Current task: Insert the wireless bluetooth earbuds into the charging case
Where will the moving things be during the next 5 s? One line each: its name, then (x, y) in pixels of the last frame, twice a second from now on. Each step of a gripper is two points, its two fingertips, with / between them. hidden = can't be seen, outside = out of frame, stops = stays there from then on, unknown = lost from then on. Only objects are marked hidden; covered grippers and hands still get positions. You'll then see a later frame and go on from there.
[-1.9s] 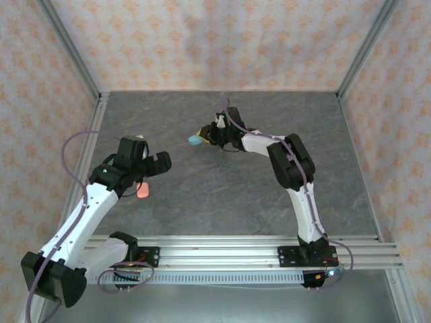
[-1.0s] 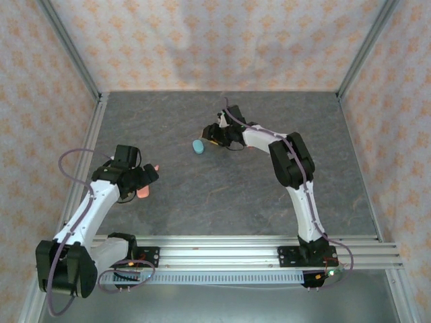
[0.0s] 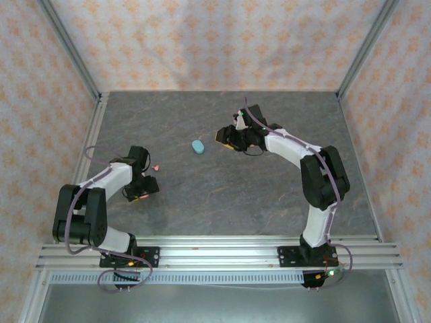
pink charging case: (143, 190) (144, 190) (153, 184) (175, 169) (198, 155) (210, 148) (211, 146) (211, 138) (213, 121) (216, 103) (217, 93)
robot's left gripper: (138, 196)/(153, 192) (138, 196)/(154, 191) (143, 191)/(153, 188) (159, 178)/(168, 178) (194, 151)/(201, 156) (209, 150)/(215, 156) (209, 150)/(215, 156) (200, 136)/(213, 143) (197, 117)/(207, 114) (208, 105)/(213, 101) (212, 102)/(215, 98)
robot's right gripper: (216, 140)/(224, 144) (217, 138)/(225, 142) (217, 136)/(225, 141) (224, 137)/(230, 144) (215, 139)/(222, 144) (212, 148)/(219, 152) (215, 151)/(217, 152) (217, 141)/(219, 142) (222, 110)/(223, 111) (223, 97)/(223, 98) (223, 97)/(223, 98)

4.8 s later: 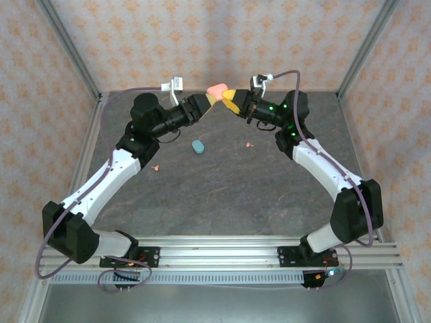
pink charging case: (218, 92) (217, 94) (216, 95) (216, 96) (217, 96) (216, 100) (216, 113) (211, 127) (184, 138) (169, 149) (167, 154)
robot's left gripper: (211, 103)/(214, 99) (213, 98)/(215, 95) (214, 100)/(216, 97) (214, 101)/(216, 97) (213, 101)/(216, 98) (213, 104)/(215, 103) (210, 115)/(212, 116) (209, 129)/(211, 131) (178, 141)/(181, 143) (163, 154)/(166, 156) (163, 158)/(166, 160)
robot's right gripper: (224, 97)/(223, 98) (221, 99)/(221, 100) (221, 101)/(221, 102) (222, 101)/(221, 102) (222, 101)/(222, 102) (222, 103)/(222, 104) (222, 108)/(224, 110) (222, 109)/(224, 112) (206, 108)/(211, 111) (160, 153)/(165, 153) (154, 165)/(160, 163)

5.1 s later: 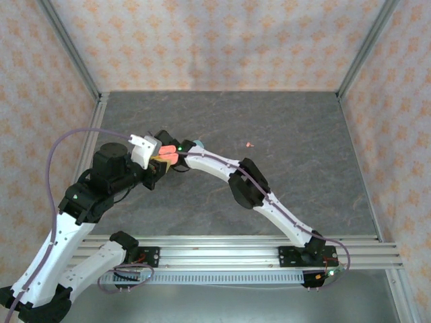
pink charging case: (168, 155) (166, 156) (167, 156) (173, 152) (177, 149) (178, 150) (176, 154) (176, 155) (177, 156) stops
robot's left gripper: (164, 159)/(167, 160) (161, 161)/(164, 163) (161, 161)/(164, 163) (166, 158)/(169, 159) (176, 151)/(179, 152) (176, 153)/(178, 154) (173, 158)/(176, 159) (173, 158)/(176, 159) (173, 159)/(176, 160) (174, 161)/(177, 162) (173, 163)/(176, 164)
robot's right gripper: (152, 168)/(159, 165) (150, 169)/(157, 166) (159, 169)/(162, 167) (206, 172)/(208, 172) (227, 172)/(235, 173) (228, 172)/(231, 172) (232, 180)/(233, 180) (228, 187)/(229, 187) (219, 172)/(228, 169) (216, 180)/(224, 175) (219, 182)/(226, 178)

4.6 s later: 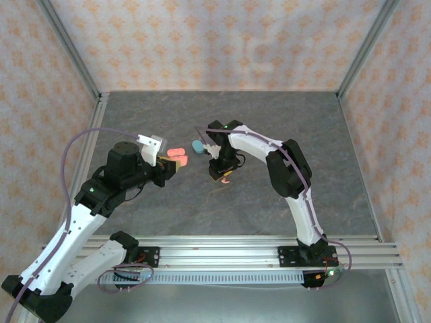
pink charging case: (177, 157) (176, 159) (177, 161) (181, 157) (192, 142) (205, 127) (213, 118) (215, 114) stops
pink earbud: (225, 180) (225, 180) (225, 180) (229, 171) hidden (232, 107) (219, 106) (212, 111) (211, 112) stops
robot's left gripper: (174, 161)/(177, 162) (173, 163)/(176, 165) (172, 164)/(175, 165) (177, 163)/(179, 165) (186, 146)/(189, 148) (200, 131)/(203, 133) (210, 121)/(213, 124) (212, 115)/(215, 117) stops
robot's right gripper: (217, 180)/(225, 175) (220, 182)/(225, 178) (223, 182)/(226, 180) (229, 178)/(231, 177) (230, 134)/(233, 135) (235, 104)/(237, 105) (220, 100)/(221, 101) (211, 106)/(213, 108) (212, 107)/(213, 109) (211, 108)/(213, 110) (210, 110)/(213, 114)

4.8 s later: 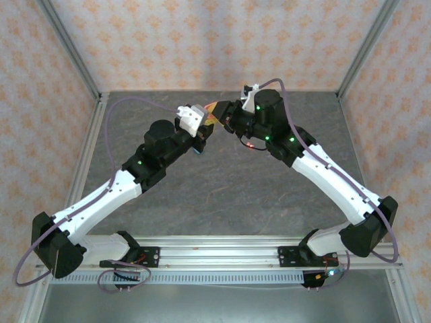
pink charging case: (213, 112) (212, 113) (212, 114) (211, 114) (210, 114) (210, 114) (211, 114) (211, 115) (213, 117) (212, 129) (211, 149)
pink earbud: (210, 114) (210, 115) (210, 116) (209, 117) (208, 117) (208, 117) (208, 117) (209, 119) (210, 120) (209, 132) (207, 150)
robot's left gripper: (210, 116)/(213, 118) (209, 116)/(212, 118) (208, 117)/(211, 119) (208, 118)/(211, 120) (207, 118)/(210, 121) (206, 119)/(209, 121) (205, 116)/(209, 119) (209, 119)/(212, 122) (210, 120)/(213, 122) (210, 130)/(212, 133) (205, 150)/(208, 153)
robot's right gripper: (211, 110)/(213, 113) (210, 110)/(213, 114) (210, 111)/(213, 115) (210, 112)/(214, 116) (209, 111)/(214, 117) (210, 112)/(214, 117) (214, 104)/(219, 107) (211, 112)/(217, 114) (211, 114)/(216, 115) (240, 103)/(245, 105) (241, 133)/(249, 132)

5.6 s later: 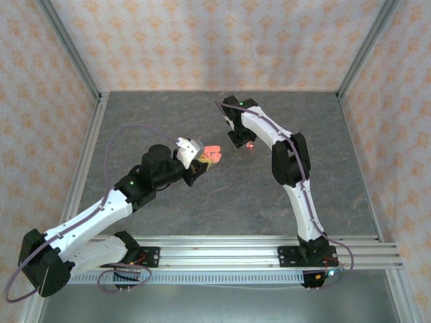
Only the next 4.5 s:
pink earbud: (250, 145) (250, 145) (251, 145) (251, 145) (251, 154) (249, 166) (249, 174) hidden hidden (248, 174)
robot's right gripper: (241, 145)/(249, 141) (245, 148)/(252, 143) (246, 145)/(251, 142) (248, 146)/(254, 143) (248, 146)/(251, 145) (250, 165)/(253, 164) (233, 168)/(240, 165) (245, 168)/(253, 169) (239, 177)/(247, 178) (244, 173)/(251, 173)

